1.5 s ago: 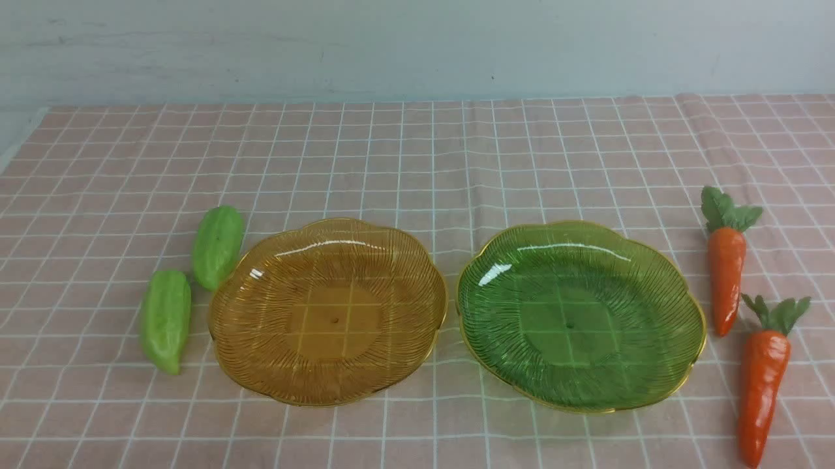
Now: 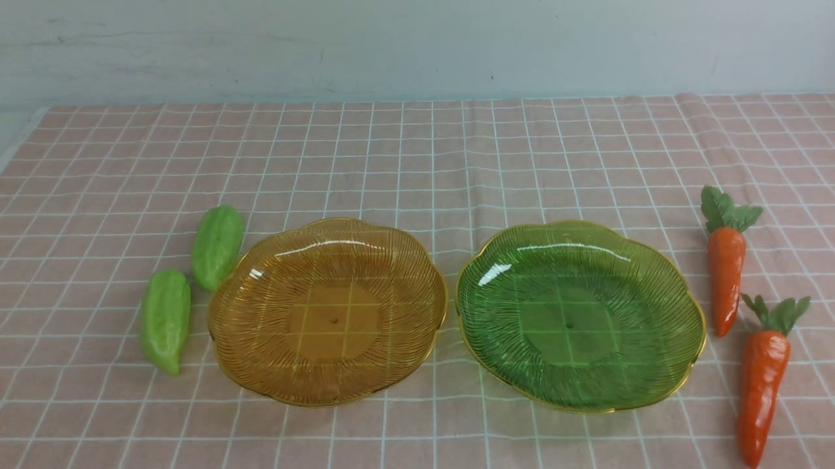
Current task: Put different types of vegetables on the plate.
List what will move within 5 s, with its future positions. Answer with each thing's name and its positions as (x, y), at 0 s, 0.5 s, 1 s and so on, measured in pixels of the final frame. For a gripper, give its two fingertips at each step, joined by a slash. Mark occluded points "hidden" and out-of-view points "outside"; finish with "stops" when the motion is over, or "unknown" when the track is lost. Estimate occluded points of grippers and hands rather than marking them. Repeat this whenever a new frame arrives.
green bitter gourd: (166, 320) (166, 320) (166, 320) (166, 321) (169, 321) (189, 282) (246, 284) (303, 322) stops
green bitter gourd: (218, 246) (218, 246) (218, 246) (218, 246) (218, 246) (218, 246) (218, 246) (218, 246) (218, 246) (213, 234) (231, 195)
robot's left gripper: outside (79, 356)/(79, 356) (133, 306)/(133, 306) (125, 295)/(180, 285) (153, 331)/(194, 324) (183, 261)/(218, 258) (298, 282)/(339, 287) (238, 198)/(303, 200) (192, 215)/(248, 211) (203, 247)/(239, 246) (193, 179)/(227, 179)

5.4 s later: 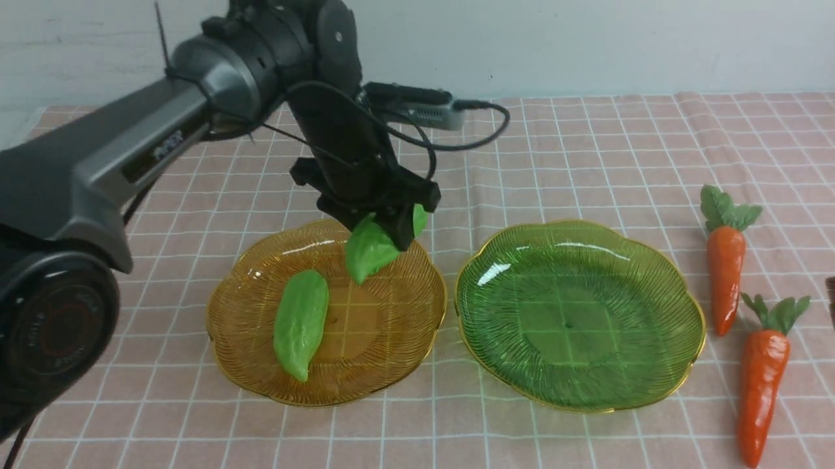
green bitter gourd: (382, 241) (381, 284) (380, 300) stops
orange carrot with leaves: (766, 374) (766, 374) (766, 374) (788, 360) (603, 271) (555, 308) (563, 317) stops
orange carrot with leaves: (728, 255) (728, 255) (728, 255) (728, 255) (728, 255) (728, 255) (728, 255) (708, 208) (670, 232) (628, 276) (603, 302)
robot's left gripper: (371, 221)/(401, 226) (378, 270)/(415, 280) (357, 219)/(393, 229) (245, 168)/(245, 168) (180, 280)/(180, 280) (156, 308)/(156, 308) (108, 287)/(108, 287) (62, 279)/(62, 279) (57, 279)/(57, 279) (57, 280)/(57, 280) (60, 290)/(60, 290)
robot's right gripper: outside outside (755, 358)/(820, 367) (763, 323)/(804, 330) (577, 269)/(609, 272) (581, 248)/(633, 244) (703, 262)/(755, 268) (704, 233)/(733, 237) (624, 272)/(651, 272) (637, 269)/(687, 265) outside

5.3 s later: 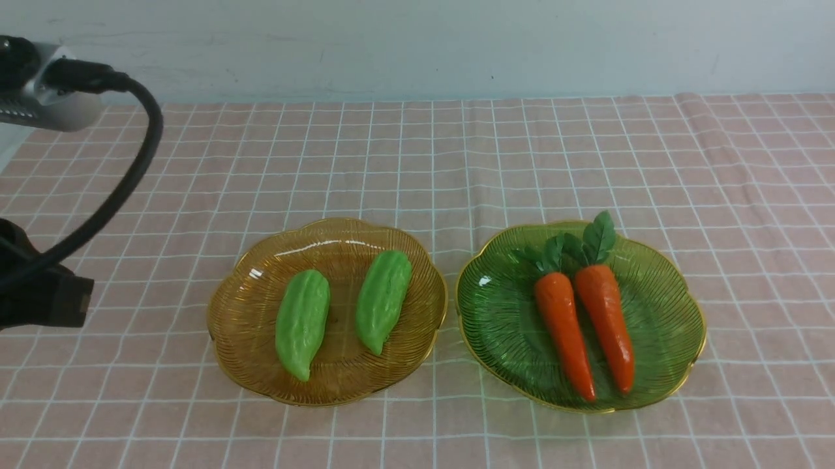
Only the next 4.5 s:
robot's left gripper: (55, 290)/(55, 290) outside outside outside outside outside stops

